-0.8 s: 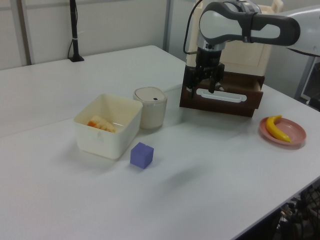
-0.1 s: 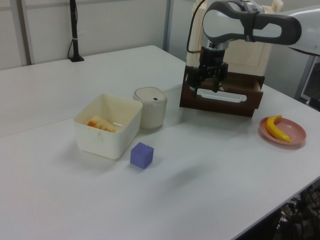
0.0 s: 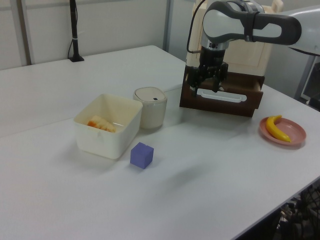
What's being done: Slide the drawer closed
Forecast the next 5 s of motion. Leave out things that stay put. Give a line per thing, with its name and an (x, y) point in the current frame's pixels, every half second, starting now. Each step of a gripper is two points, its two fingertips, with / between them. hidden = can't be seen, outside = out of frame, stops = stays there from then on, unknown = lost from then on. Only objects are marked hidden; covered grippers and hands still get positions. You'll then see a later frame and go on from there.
dark brown drawer with white handle: (223, 90) (223, 90) (223, 90) (223, 90) (223, 90) (223, 89) (224, 82) stops
gripper: (214, 91)/(194, 96) (213, 93)/(196, 97) (212, 96)/(207, 98) (210, 103)/(210, 103) (209, 112)/(208, 112) (215, 103)/(215, 103) (217, 91)/(217, 91) (218, 87)/(218, 87) (206, 98)/(206, 98) (207, 91)/(197, 93) (216, 84)/(198, 87)

